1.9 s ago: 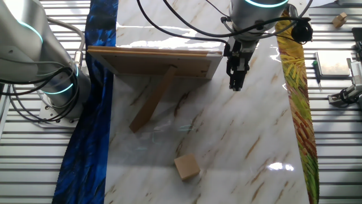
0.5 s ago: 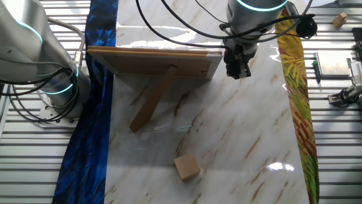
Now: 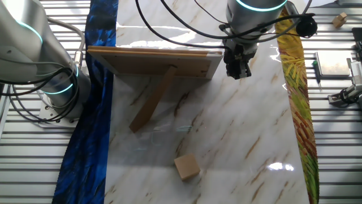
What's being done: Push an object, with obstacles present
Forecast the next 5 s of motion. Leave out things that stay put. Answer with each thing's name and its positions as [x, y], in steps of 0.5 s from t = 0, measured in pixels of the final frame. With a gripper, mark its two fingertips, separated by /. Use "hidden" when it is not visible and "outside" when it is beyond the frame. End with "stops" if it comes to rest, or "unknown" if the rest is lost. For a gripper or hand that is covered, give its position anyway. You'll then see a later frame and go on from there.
gripper: [230, 74]/[230, 74] [230, 74]/[230, 74] [230, 74]/[230, 74] [230, 74]/[230, 74] [230, 74]/[230, 74] [254, 80]/[254, 80] [260, 82]/[260, 82] [259, 83]/[259, 83] [260, 82]/[260, 82] [253, 95]/[253, 95] [232, 119]/[232, 119]

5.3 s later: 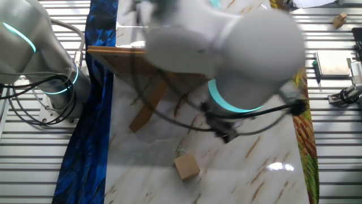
gripper: [213, 128]/[213, 128] [210, 131]/[210, 131] [209, 130]/[209, 130] [207, 131]/[207, 131] [191, 147]/[191, 147] [175, 163]/[175, 163] [173, 166]/[173, 166] [173, 166]/[173, 166] [173, 165]/[173, 165] [167, 168]/[167, 168] [169, 172]/[169, 172]

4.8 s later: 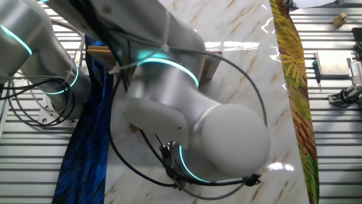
wooden cube: hidden hidden hidden hidden hidden [222, 146] [230, 138] [234, 132] [234, 131] hidden hidden
gripper: [169, 170]/[169, 170] [169, 172]/[169, 172] [180, 172]/[180, 172] [197, 167]/[197, 167] [204, 157]/[204, 157] [213, 148]/[213, 148] [224, 140]/[224, 140] [225, 135]/[225, 135] [225, 137]/[225, 137] [215, 144]/[215, 144] [205, 147]/[205, 147]

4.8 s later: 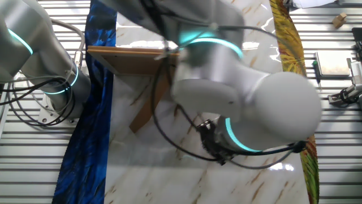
wooden cube: hidden hidden hidden hidden [239, 129] [247, 124] [254, 119] [255, 117] [256, 116] [256, 116] hidden
gripper: [205, 148]/[205, 148] [206, 148]/[206, 148] [206, 148]/[206, 148] [214, 150]/[214, 150] [226, 141]/[226, 141] [240, 129]/[240, 129] [246, 115]/[246, 115] [244, 117]/[244, 117] [240, 126]/[240, 126] [240, 140]/[240, 140] [239, 146]/[239, 146]

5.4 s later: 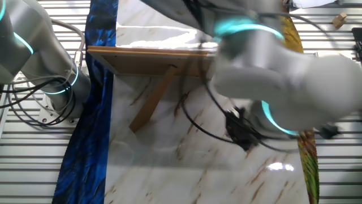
gripper: [227, 134]/[227, 134] [225, 132]/[225, 132] [224, 135]/[224, 135] [224, 135]/[224, 135] [224, 134]/[224, 134] [224, 136]/[224, 136] [234, 145]/[234, 145] [252, 150]/[252, 150] [259, 143]/[259, 143] [264, 129]/[264, 129] [260, 116]/[260, 116]

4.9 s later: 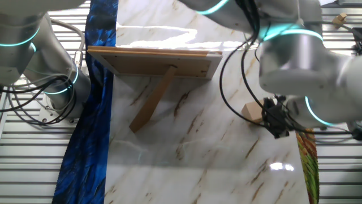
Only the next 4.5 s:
wooden cube: [255, 113] [252, 103] [250, 98] [250, 97] [250, 97] [249, 97] [249, 97] [249, 97] [249, 97] [247, 93]
gripper: [261, 118]/[261, 118] [259, 109]/[259, 109] [259, 106]/[259, 106] [259, 106]/[259, 106] [259, 108]/[259, 108] [259, 108]/[259, 108] [255, 115]/[255, 115] [254, 119]/[254, 119] [255, 114]/[255, 114] [250, 104]/[250, 104]

